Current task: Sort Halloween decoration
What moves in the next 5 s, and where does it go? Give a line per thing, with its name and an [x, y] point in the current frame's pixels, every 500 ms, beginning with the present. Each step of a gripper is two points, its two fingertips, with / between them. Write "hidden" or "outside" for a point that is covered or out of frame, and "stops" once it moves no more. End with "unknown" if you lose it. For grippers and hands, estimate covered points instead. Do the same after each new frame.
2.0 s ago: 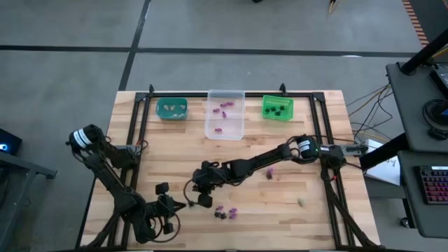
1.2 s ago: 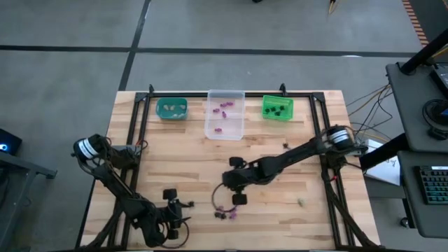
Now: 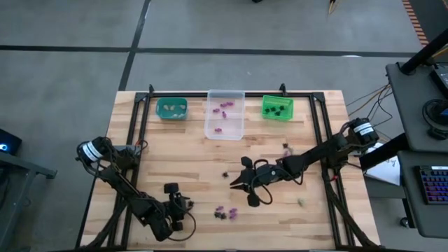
black toy spider: [191, 204] [191, 204] [191, 203] [195, 196] [200, 184] [206, 172] [226, 144] [250, 113] [263, 102] [267, 106] [272, 109]
robot's left gripper: [190, 199]/[191, 207] [190, 198]/[191, 205] [191, 199]/[192, 204] [192, 196]/[193, 201] [192, 191]/[194, 197] [201, 172]/[203, 178] [229, 134]/[230, 140] [252, 100]/[254, 105] [261, 98]/[262, 102] [267, 99]/[269, 103] [271, 97]/[275, 103]
robot's right gripper: [230, 188]/[230, 186] [231, 190]/[231, 188] [232, 196]/[231, 195] [232, 198]/[231, 196] [231, 197]/[231, 195] [248, 180]/[248, 178] [256, 154]/[255, 152] [258, 153]/[258, 151] stops

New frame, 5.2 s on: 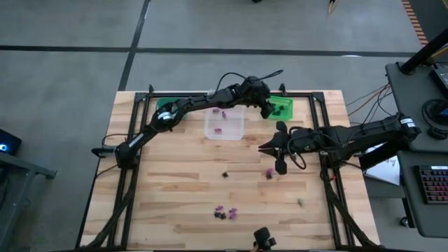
robot's left gripper: [270, 97]/[274, 104] [263, 87]/[267, 96] [248, 97]/[251, 106] [228, 121]/[229, 133] [215, 153]/[215, 164] [210, 166]/[211, 175] [216, 178]/[216, 178] [221, 174]/[221, 174] stops
robot's right gripper: [259, 150]/[259, 148] [261, 161]/[260, 160] [261, 168]/[261, 166] [260, 162]/[260, 160] [268, 171]/[268, 170] [255, 176]/[255, 174] [234, 177]/[234, 176] [230, 178]/[229, 174] [228, 176]/[228, 169] stops

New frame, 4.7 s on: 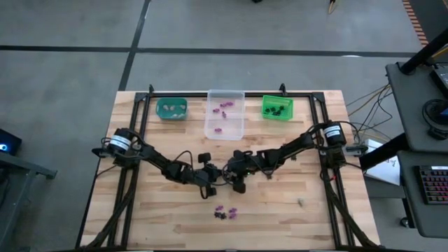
robot's left gripper: [223, 173]/[223, 173] [222, 173]/[222, 173] [223, 173]/[223, 173] [223, 175]/[223, 175] [223, 175]/[223, 175] [224, 175]/[224, 175] [224, 175]/[224, 175] [221, 173]/[221, 173] [207, 161]/[207, 161] stops
robot's right gripper: [225, 180]/[225, 173] [228, 175]/[229, 170] [227, 176]/[230, 172] [227, 175]/[229, 171] [226, 177]/[228, 173] [225, 176]/[226, 174] [226, 173]/[226, 173] [227, 171]/[227, 171] [243, 131]/[243, 131] [275, 100]/[275, 100] [272, 104]/[275, 102]

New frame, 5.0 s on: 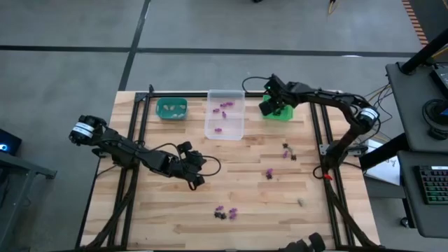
small purple decoration: [270, 172] [270, 172] hidden hidden hidden hidden hidden [233, 149] [229, 107] [230, 105] hidden
robot's left gripper: [205, 161]/[205, 161] [207, 161]/[207, 161] [208, 161]/[208, 161] [208, 161]/[208, 161] [208, 161]/[208, 161] [209, 161]/[209, 161] [209, 161]/[209, 161] [205, 161]/[205, 161] [194, 143]/[194, 143] stops
robot's right gripper: [272, 104]/[275, 102] [256, 120]/[258, 118] [260, 158]/[260, 155] [273, 171]/[272, 168] [274, 171]/[272, 168] [270, 171]/[269, 169] [268, 168]/[268, 168] [244, 156]/[244, 156] [230, 109]/[230, 109] [238, 107]/[238, 107] [234, 108]/[236, 106]

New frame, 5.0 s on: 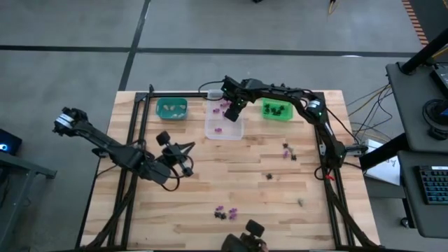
robot's left gripper: [195, 143]/[195, 143] [197, 148]/[197, 148] [201, 159]/[201, 159] [202, 159]/[202, 159] [202, 159]/[202, 159] [204, 160]/[204, 160] [208, 157]/[208, 157] [207, 154]/[207, 154] [207, 154]/[207, 154] [207, 154]/[207, 154] [200, 154]/[200, 154]
robot's right gripper: [234, 108]/[236, 106] [235, 112]/[237, 109] [243, 134]/[244, 131] [260, 154]/[261, 151] [284, 153]/[286, 151] [286, 149]/[290, 146] [291, 149]/[296, 146] [289, 149]/[293, 147] [292, 150]/[294, 149] [292, 149]/[293, 148] [284, 135]/[285, 135]

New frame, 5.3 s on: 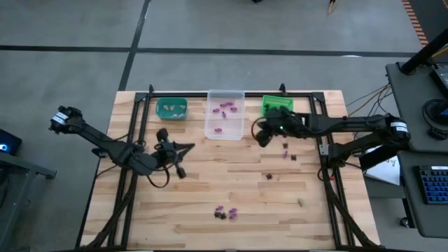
small pale decoration: hidden [213, 108] [185, 98] [174, 103] [171, 105] stops
robot's left gripper: [195, 145]/[195, 145] [181, 130]/[181, 130] [176, 125]/[176, 125] [176, 127]/[176, 127] [183, 135]/[183, 135] [191, 149]/[191, 149] [201, 160]/[201, 160] [212, 176]/[212, 176] [213, 187]/[214, 193] [217, 201]/[217, 208] [220, 202]/[221, 209]
robot's right gripper: [259, 125]/[260, 124] [217, 110]/[218, 108] [186, 94]/[187, 93] [185, 100]/[186, 99] [185, 107]/[186, 106] [191, 125]/[191, 125] [220, 144]/[221, 144] [253, 157]/[253, 157] [259, 163]/[259, 163] [264, 181]/[264, 181] [261, 186]/[261, 186]

